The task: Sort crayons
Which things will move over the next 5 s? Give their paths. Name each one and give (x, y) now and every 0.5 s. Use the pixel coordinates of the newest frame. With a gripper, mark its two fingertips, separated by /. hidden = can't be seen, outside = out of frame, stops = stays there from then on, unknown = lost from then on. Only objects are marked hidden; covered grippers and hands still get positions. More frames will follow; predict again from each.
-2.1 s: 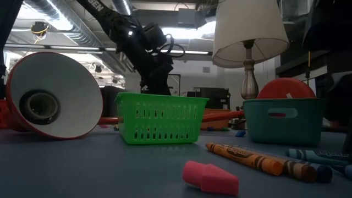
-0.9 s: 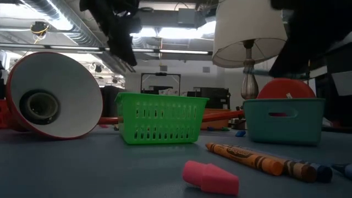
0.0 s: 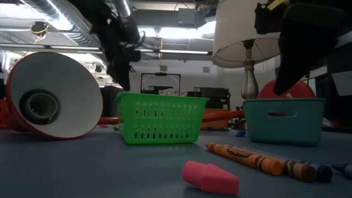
robot's left gripper: (127, 90)/(129, 89) (126, 112)/(127, 112) (128, 120)/(130, 120) (128, 119)/(130, 120) (124, 120)/(126, 120) (122, 121)/(124, 121) (124, 124)/(125, 124) (125, 121)/(125, 121) (147, 104)/(147, 104) (189, 70)/(190, 70) (203, 70)/(203, 70)

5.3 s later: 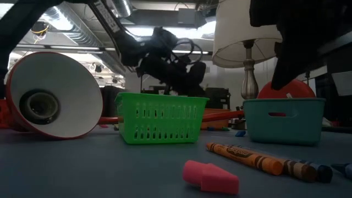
blue crayon: (347, 170) (347, 170) (347, 170) (347, 170) (347, 170) hidden hidden hidden hidden (295, 12) (234, 21)
robot's left gripper: (203, 92)/(203, 92) (204, 98)/(207, 97) (205, 92)/(209, 90) (197, 78)/(199, 77) (187, 48)/(188, 46) (180, 57)/(180, 55) (180, 56)/(180, 54) (164, 35)/(164, 34) (134, 20)/(133, 17) (111, 30)/(109, 27) (110, 31)/(109, 27)
robot's right gripper: (273, 69)/(272, 78) outside/(282, 16) outside outside outside outside outside outside outside (305, 4)/(306, 5) (231, 23)/(232, 24)

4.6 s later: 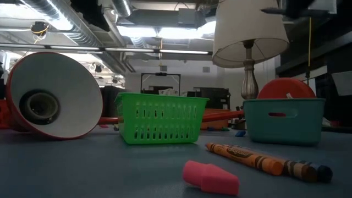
blue crayon: (295, 12) (218, 23) (155, 37) (147, 61) hidden hidden hidden hidden hidden hidden hidden
robot's left gripper: (110, 31)/(108, 28) (110, 31)/(109, 27) (110, 35)/(110, 31) (116, 63)/(117, 61) (124, 97)/(125, 96) (125, 115)/(126, 114) (125, 122)/(127, 121) (124, 122)/(126, 122) (125, 123)/(126, 123) (126, 120)/(126, 120) (142, 100)/(142, 100)
robot's right gripper: (289, 6)/(291, 6) (212, 21)/(213, 22) (147, 26)/(148, 27) (141, 53)/(141, 54) (139, 57)/(145, 65) (170, 28)/(173, 35) (188, 24)/(190, 30) (202, 17)/(203, 22) (206, 7)/(207, 13) (215, 12)/(215, 17) (221, 16)/(221, 19)

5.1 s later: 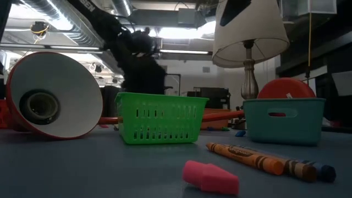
pale yellow crayon: hidden (196, 80) (208, 82) hidden hidden hidden hidden hidden hidden hidden hidden
robot's left gripper: (150, 96)/(150, 96) (198, 78)/(198, 78) (207, 81)/(208, 80) (202, 70)/(206, 66) (148, 26)/(149, 22) (98, 5)/outside (101, 10)/(101, 5) (103, 13)/(104, 9) (103, 14)/(104, 9) (94, 30)/(96, 27) (102, 67)/(104, 65)
robot's right gripper: (221, 16)/(221, 19) (219, 15)/(219, 18) (218, 14)/(218, 17) (211, 9)/(212, 12) outside (134, 50)/(134, 51) (120, 81)/(119, 79) (116, 93)/(116, 93) (116, 92)/(116, 91) (123, 91)/(123, 88) (140, 80)/(139, 79)

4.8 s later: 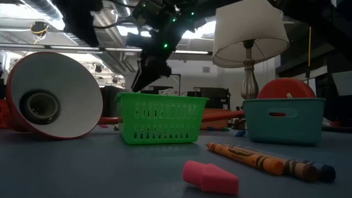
robot's left gripper: (96, 48)/(98, 47) (116, 93)/(118, 91) (114, 120)/(116, 120) (115, 126)/(116, 126) (116, 126)/(116, 126) (119, 117)/(119, 117) (96, 89)/(96, 89) (35, 64)/(35, 64) (27, 63)/(27, 63) stops
robot's right gripper: (133, 82)/(132, 81) (148, 84)/(147, 84) (148, 84)/(147, 84) (148, 84)/(147, 84) (155, 77)/(154, 78) (171, 59)/(168, 62) (186, 54)/(181, 59) (191, 44)/(189, 52) (207, 34)/(208, 41) (250, 78)/(251, 82) (248, 112)/(251, 113)

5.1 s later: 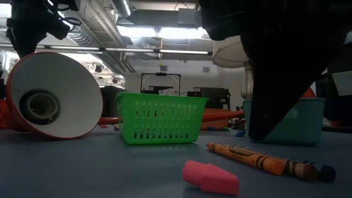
dark blue crayon: (290, 162) (290, 161) (291, 160) (291, 160) (291, 160) (296, 158) (295, 157) (283, 139) (241, 54) (171, 54) hidden
orange crayon: (247, 158) (247, 158) (247, 158) (247, 158) (247, 158) (231, 159) (155, 164) (86, 167) (30, 163) (13, 158) (11, 157)
brown crayon: (275, 162) (275, 162) (275, 162) (275, 162) (275, 162) (266, 162) (254, 163) stops
robot's left gripper: (25, 63)/(27, 63) (25, 63)/(27, 63) (25, 63)/(27, 63) (25, 63)/(27, 63) (25, 63)/(27, 63) (25, 63)/(27, 63) (28, 64)/(30, 63) (40, 64)/(42, 63) (51, 64)/(52, 62) (57, 64)/(59, 62) (74, 60)/(75, 58)
robot's right gripper: (249, 116)/(252, 117) (246, 126)/(250, 127) (260, 131)/(264, 130) (244, 104)/(250, 106) (249, 102)/(255, 106) (261, 140)/(267, 139) (259, 141)/(264, 138) (260, 139)/(261, 139) (232, 41)/(233, 42) (149, 36)/(151, 37) (145, 52)/(149, 55)

